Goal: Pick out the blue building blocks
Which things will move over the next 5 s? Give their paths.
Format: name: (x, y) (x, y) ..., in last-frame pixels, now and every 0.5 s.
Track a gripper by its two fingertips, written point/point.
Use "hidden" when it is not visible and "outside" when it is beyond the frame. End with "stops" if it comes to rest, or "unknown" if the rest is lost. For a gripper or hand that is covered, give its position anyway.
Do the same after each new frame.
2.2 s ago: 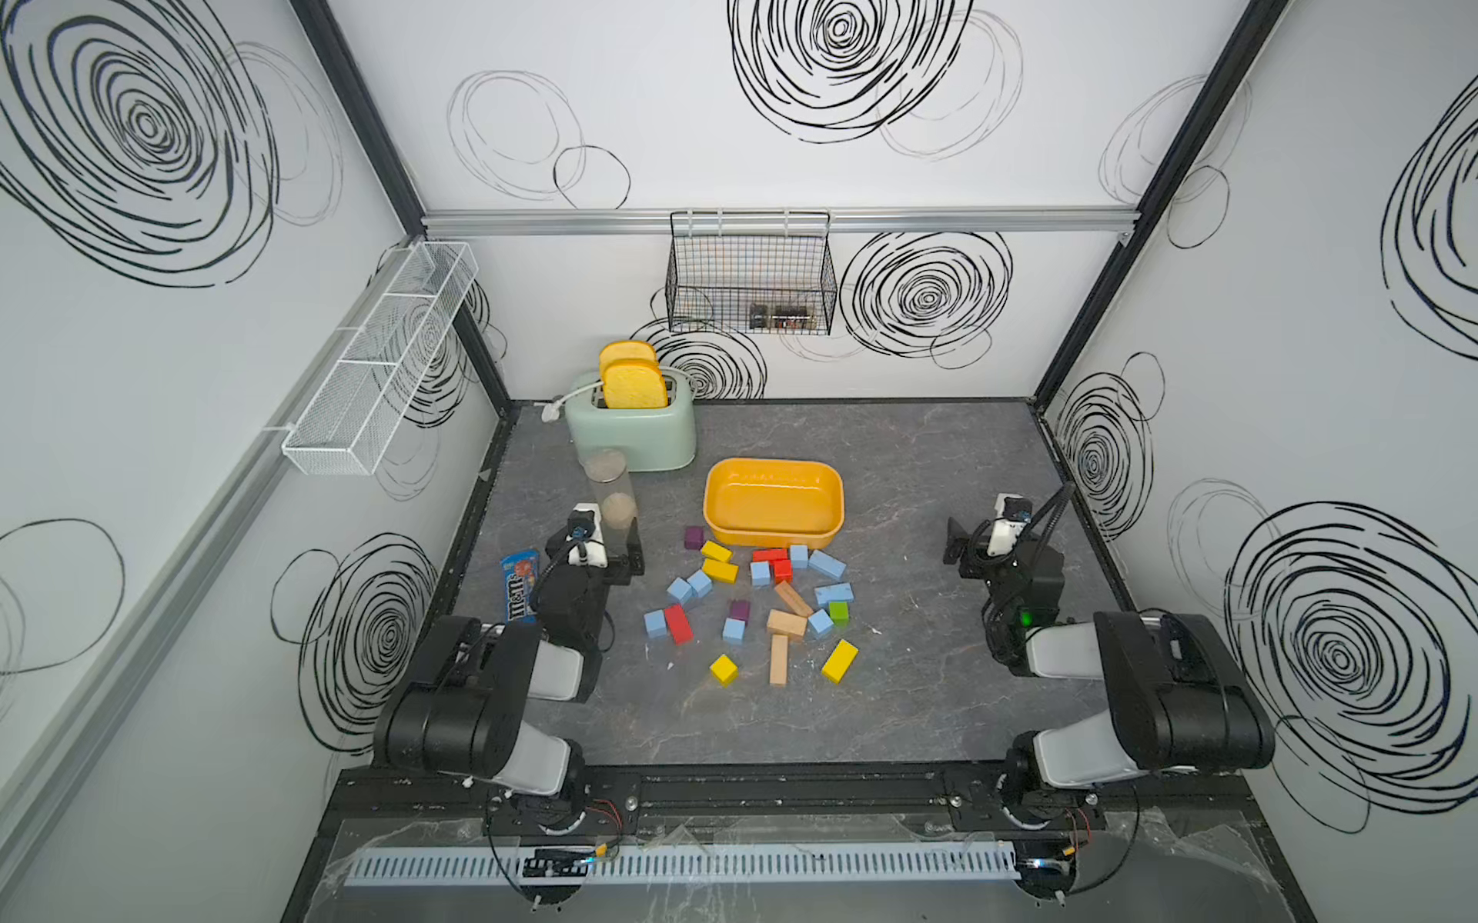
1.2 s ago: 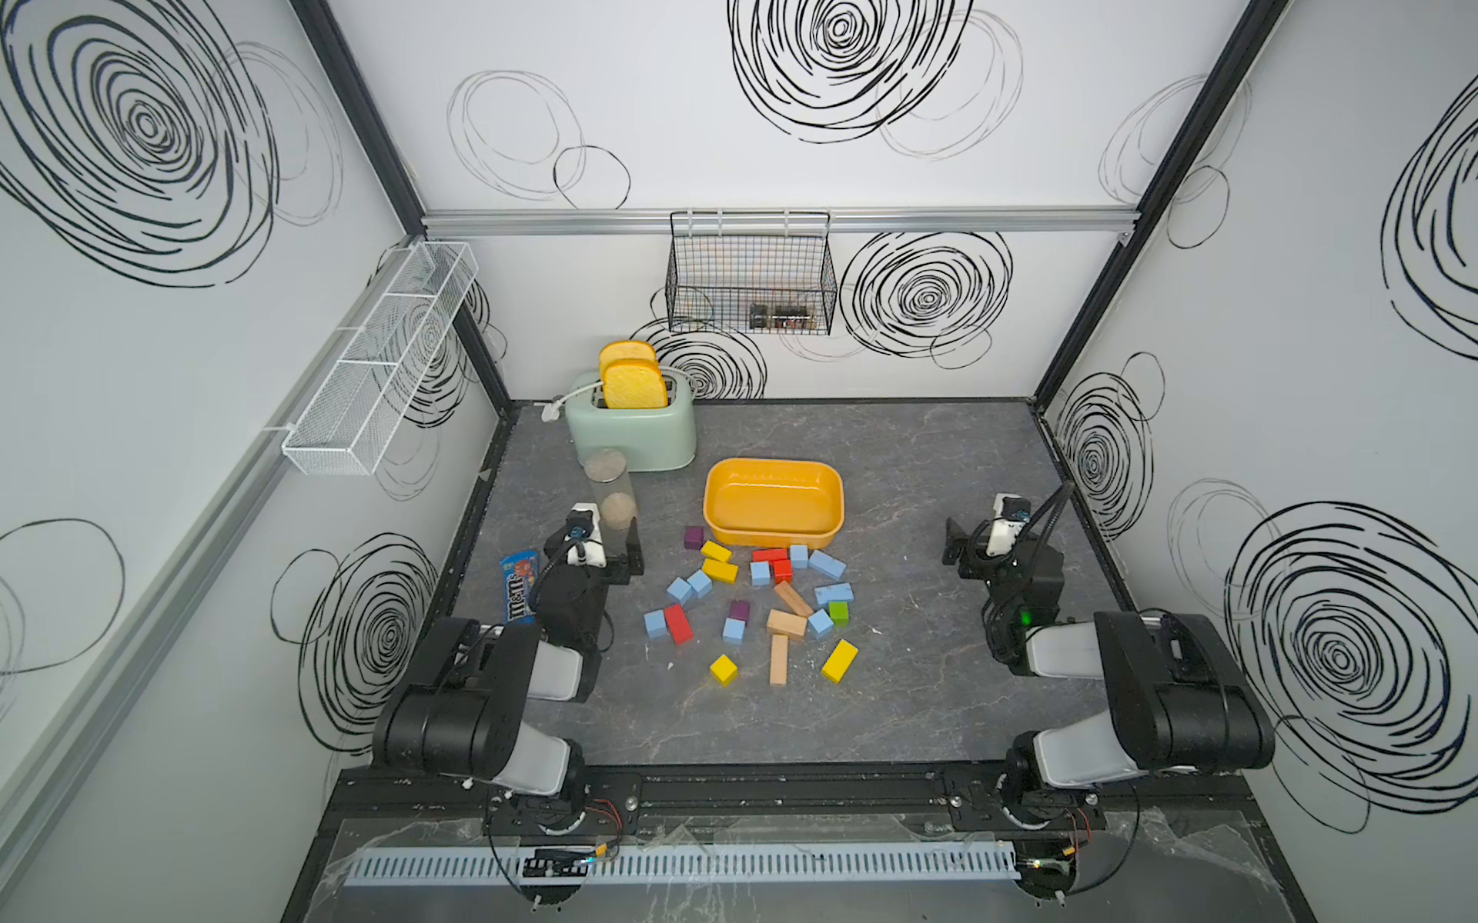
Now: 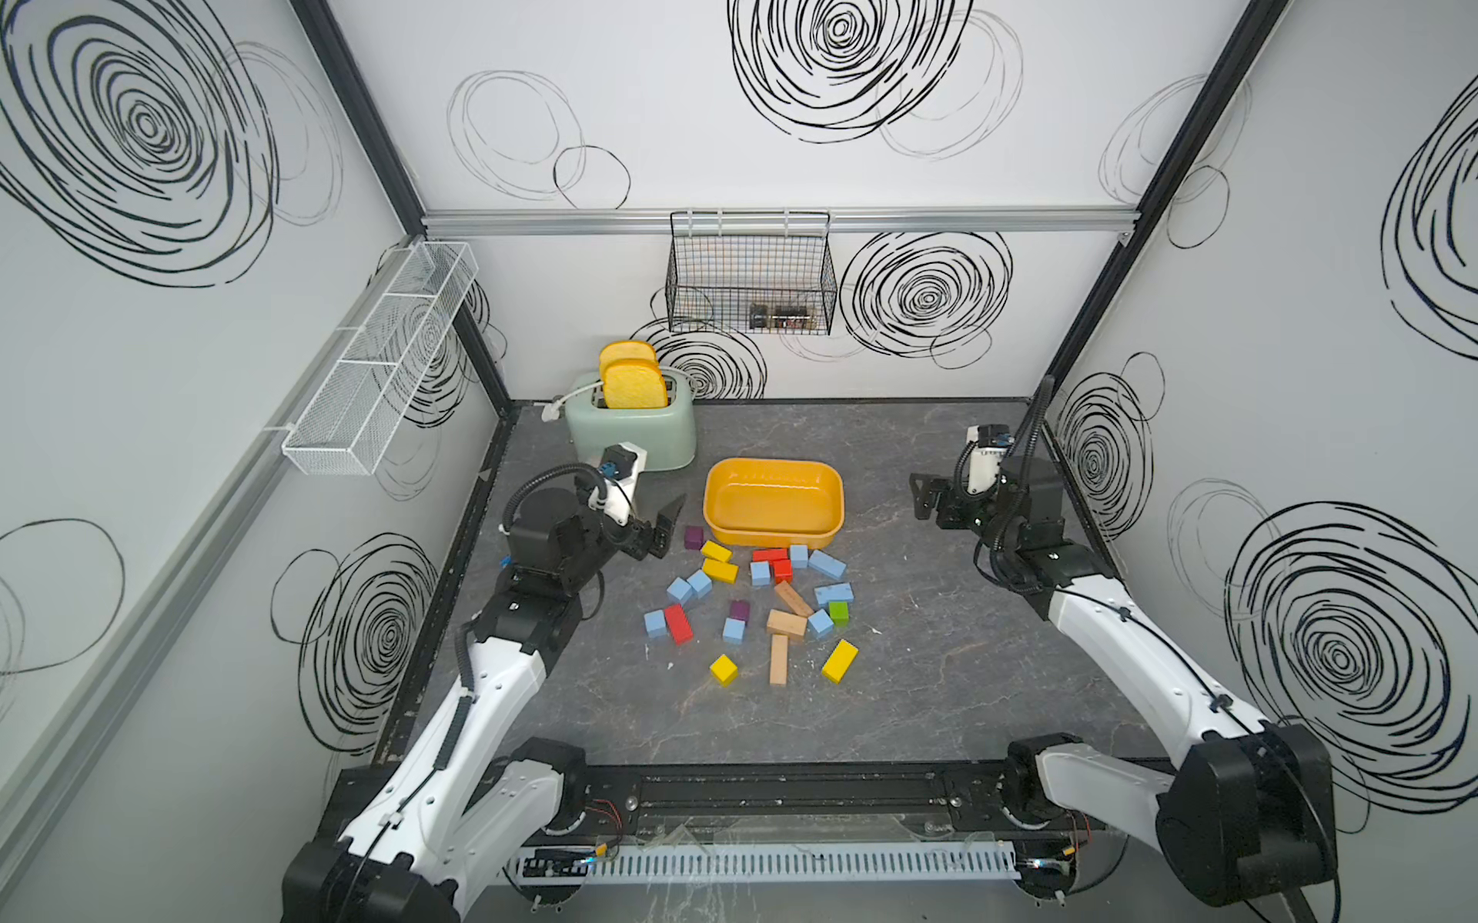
left gripper: (633, 478)/(684, 496) (665, 540)/(709, 565) (681, 581)/(723, 607) (681, 580)/(723, 605) (681, 578)/(723, 603) (681, 577)/(723, 602) (681, 577)/(723, 602) (681, 577)/(723, 602) (672, 551)/(715, 575) (659, 523)/(705, 544) (668, 515)/(713, 535)
right gripper: (910, 480)/(958, 466) (876, 541)/(910, 520) (850, 598)/(872, 573) (841, 601)/(853, 574) (832, 603)/(835, 576) (827, 605)/(824, 580) (827, 605)/(824, 584) (827, 603)/(824, 582) (825, 555)/(824, 536) (812, 512)/(811, 494) (797, 499)/(795, 481)

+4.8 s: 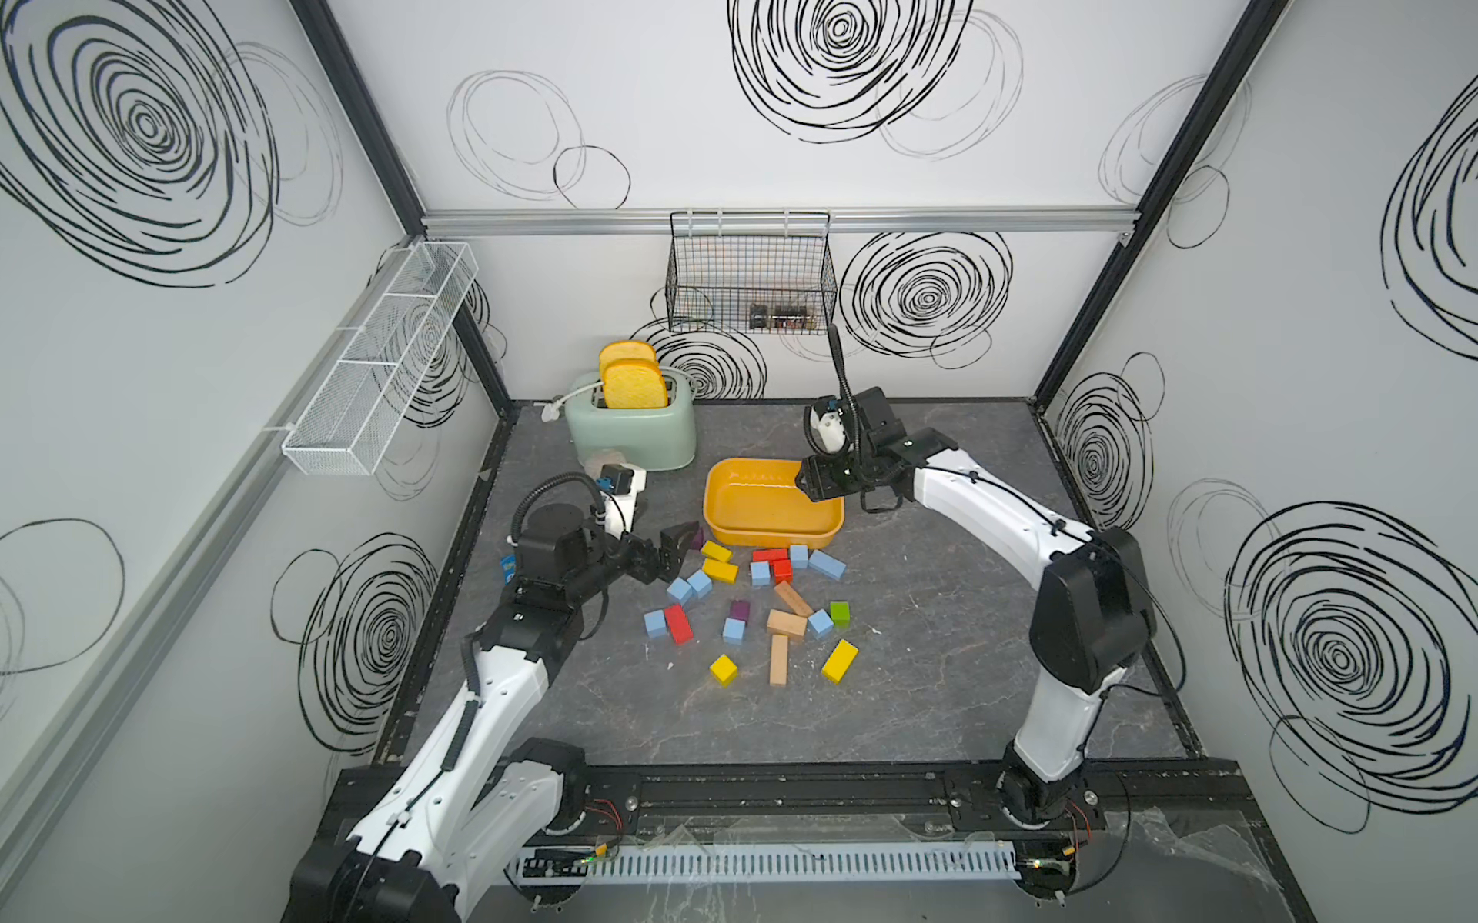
left gripper: (651, 508)/(700, 526) (691, 524)/(731, 548) (702, 533)/(741, 558) (702, 533)/(741, 558) (701, 533)/(740, 558) (698, 528)/(738, 554) (703, 525)/(741, 553) (706, 560)/(742, 587) (709, 590)/(744, 617) (706, 592)/(742, 619) (696, 583)/(733, 611)
right gripper: (801, 491)/(799, 473) (792, 511)/(790, 492) (797, 521)/(795, 503) (798, 521)/(796, 502) (795, 520)/(790, 496) (787, 512)/(781, 481) (794, 512)/(792, 479) (825, 576)/(822, 541) (838, 634)/(832, 597) (831, 656)/(823, 619) (823, 654)/(815, 618)

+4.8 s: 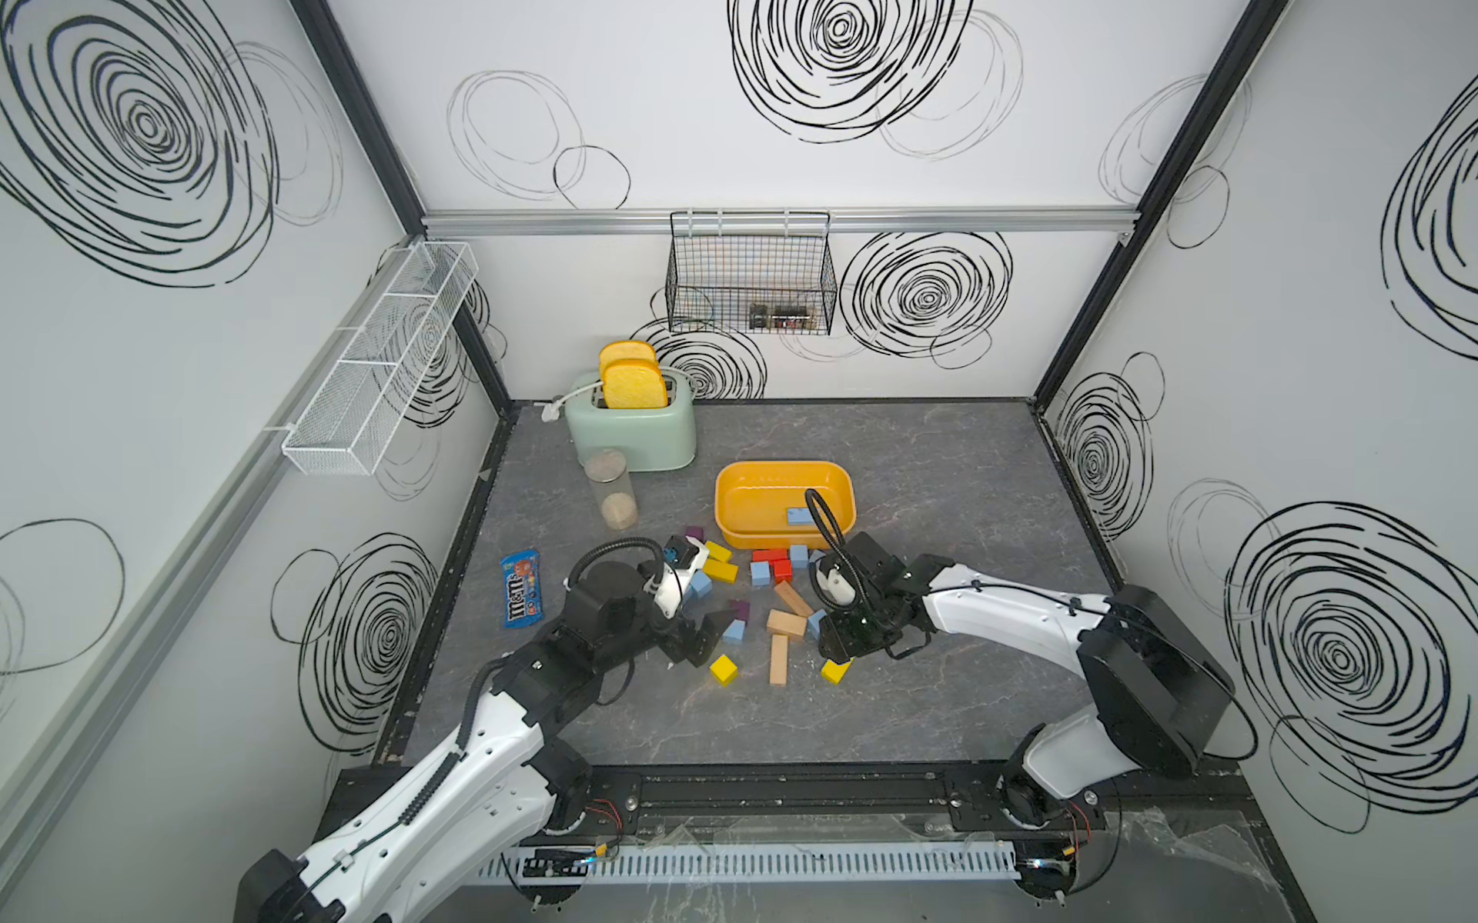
blue cube: (820, 623) hidden hidden hidden hidden (815, 588) (819, 552) (821, 514) hidden hidden hidden
left gripper: (702, 586)/(739, 614) (686, 579)/(725, 607) (684, 579)/(723, 605) (684, 579)/(723, 605) (684, 579)/(723, 605) (688, 568)/(727, 593) (691, 547)/(731, 572) (694, 530)/(735, 555) stops
right gripper: (827, 660)/(817, 623) (817, 646)/(811, 611) (820, 639)/(811, 614) (822, 637)/(811, 616) (824, 635)/(812, 614) (820, 615)/(810, 594) (820, 565)/(811, 545) (821, 526)/(812, 507) stops

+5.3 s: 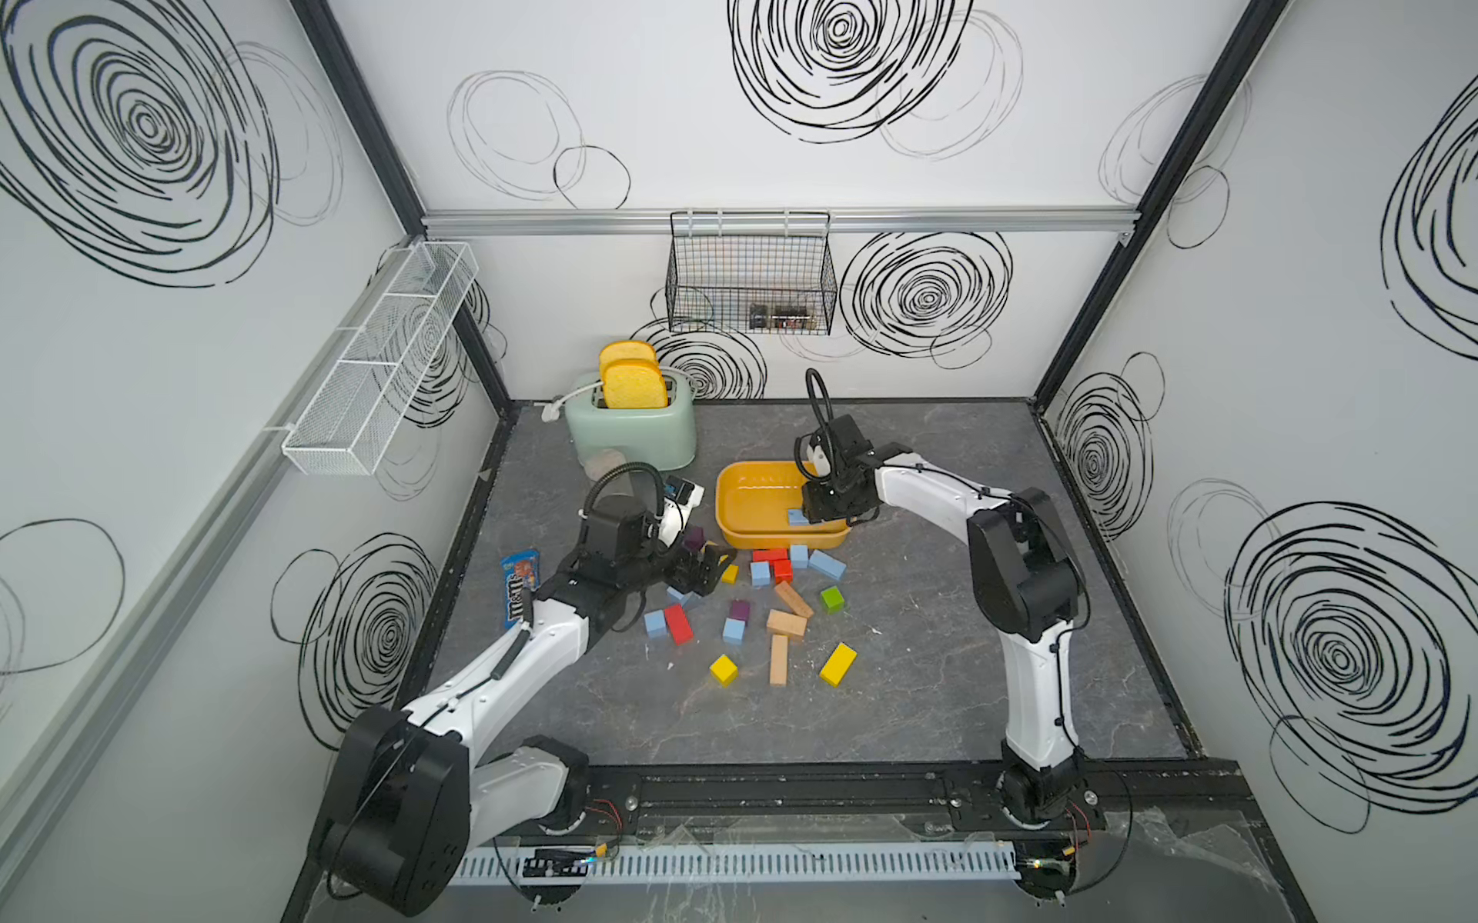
left gripper: (702, 526)/(741, 551) (695, 524)/(734, 550) (689, 532)/(731, 556) (691, 559)/(733, 584) (697, 575)/(737, 602) (701, 578)/(740, 606) (701, 575)/(740, 602) (697, 570)/(736, 597) stops
right gripper: (815, 521)/(806, 498) (805, 508)/(797, 481) (811, 517)/(806, 484) (831, 560)/(825, 528) (837, 586)/(829, 554) (832, 591)/(824, 559) (825, 586)/(818, 555) stops

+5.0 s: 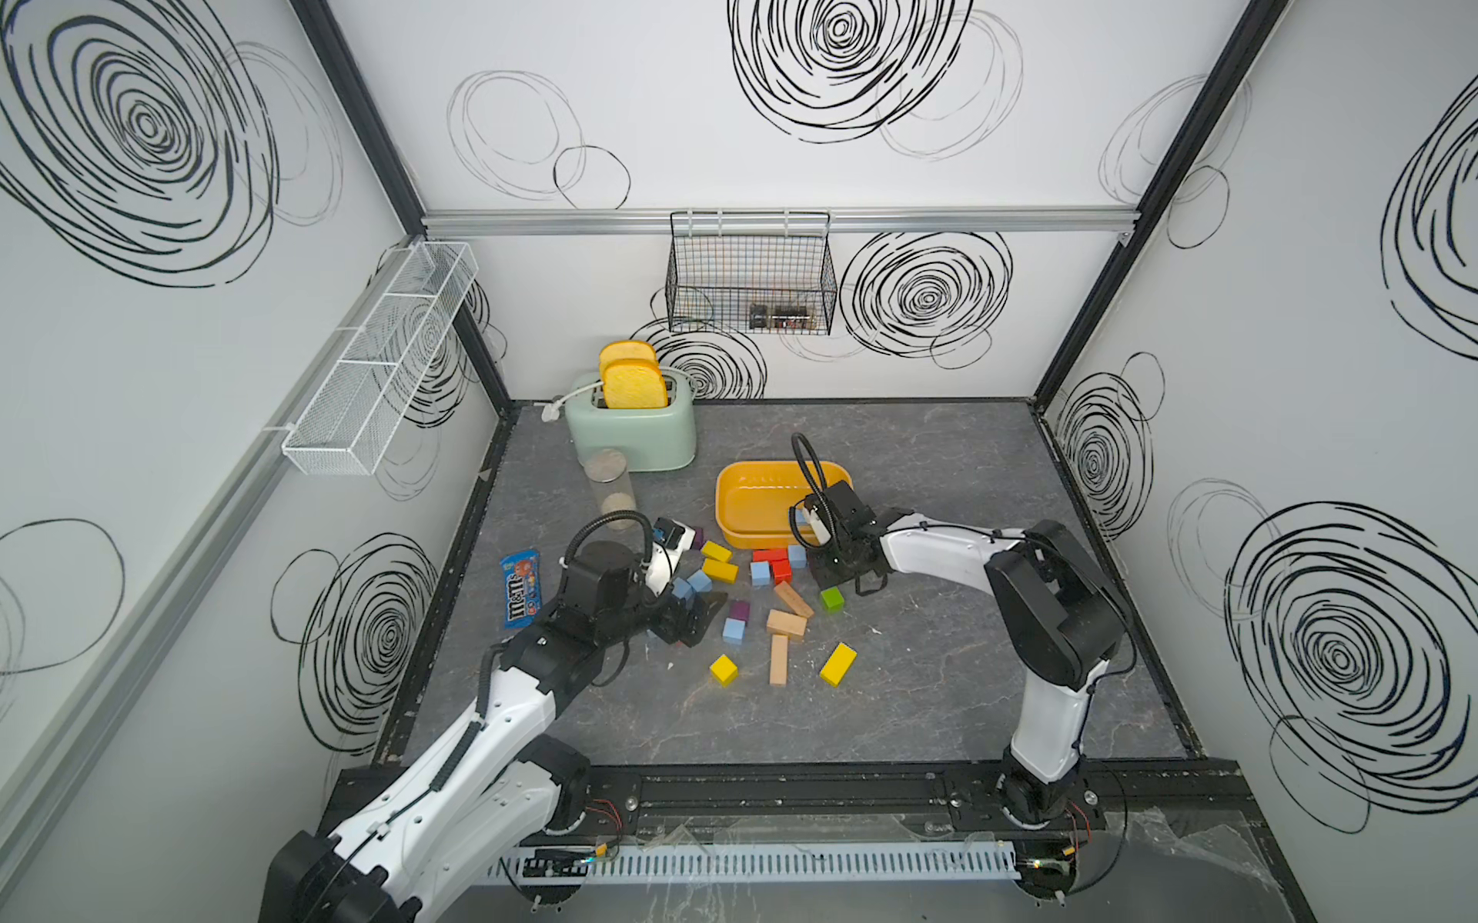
left gripper: (688, 570)/(727, 595) (686, 570)/(727, 595) (685, 569)/(726, 594) (678, 564)/(722, 585) (668, 544)/(713, 564) (664, 526)/(710, 545) (676, 521)/(721, 542) (687, 523)/(730, 544) (694, 526)/(736, 548) (691, 524)/(733, 547) (681, 522)/(725, 545)
right gripper: (822, 584)/(815, 561) (824, 588)/(815, 566) (830, 594)/(818, 576) (835, 587)/(823, 569) (830, 561)/(818, 544) (822, 534)/(810, 518) (813, 521)/(802, 504) (808, 519)/(795, 504) (806, 523)/(791, 511) (808, 524)/(786, 510) (799, 520)/(780, 499)

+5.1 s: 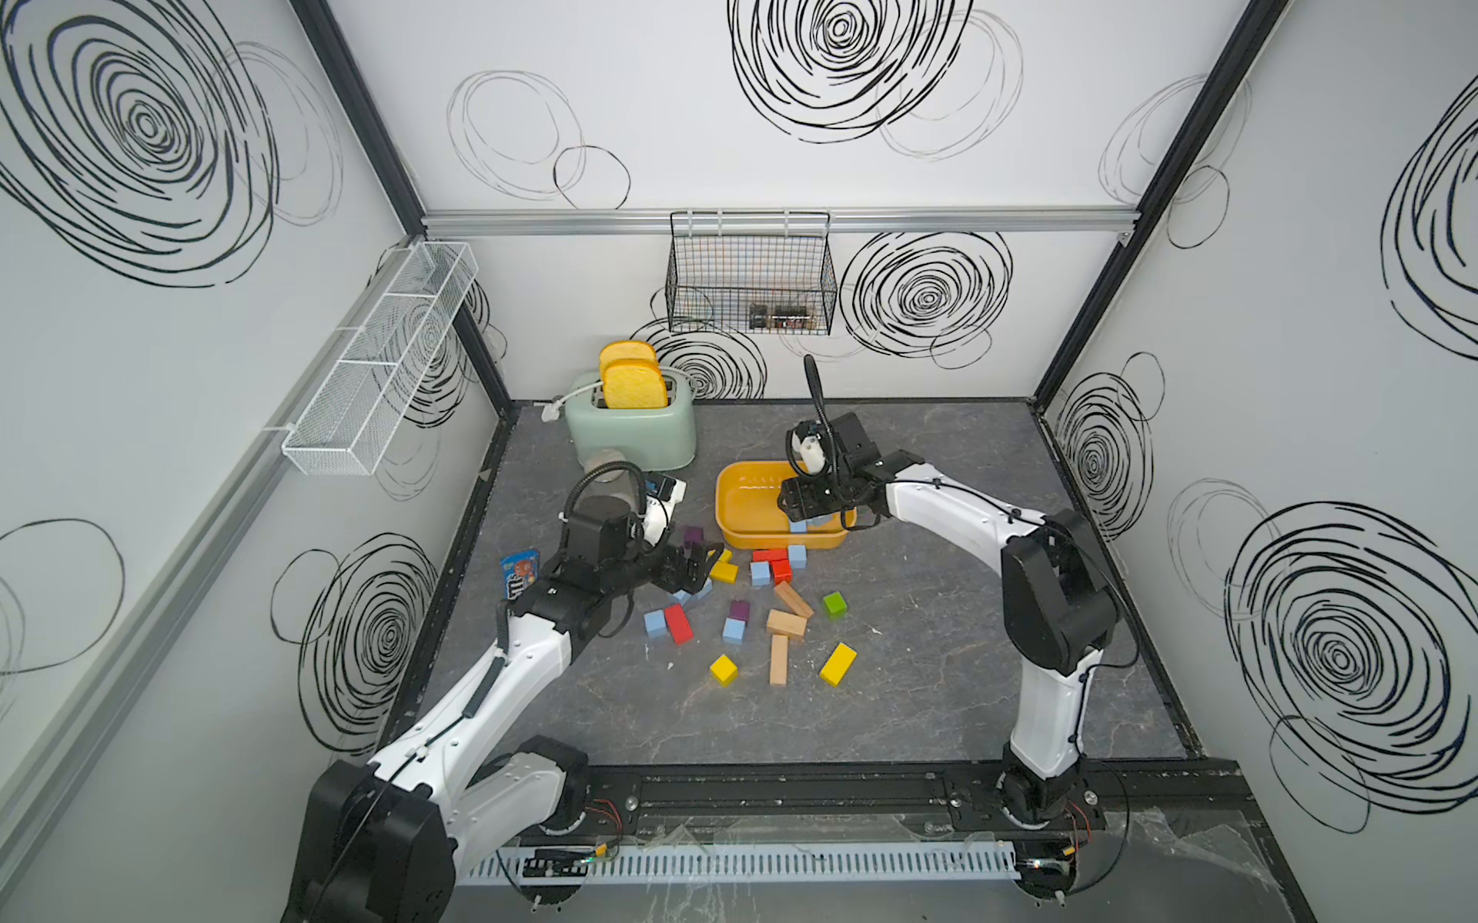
left gripper: (679, 521)/(723, 545) (664, 528)/(711, 549) (654, 541)/(699, 556) (645, 567)/(687, 571) (637, 603)/(678, 597) (635, 623)/(671, 616) (640, 630)/(667, 623) (642, 628)/(665, 623) (641, 616)/(664, 612) (645, 585)/(668, 584) (656, 551)/(679, 551)
right gripper: (797, 519)/(778, 496) (799, 531)/(783, 505) (814, 561)/(794, 533) (829, 597)/(804, 568) (831, 624)/(800, 594) (831, 637)/(794, 607) (831, 637)/(792, 607) (831, 637)/(792, 607) (837, 604)/(806, 574) (832, 558)/(807, 529) (820, 533)/(799, 508)

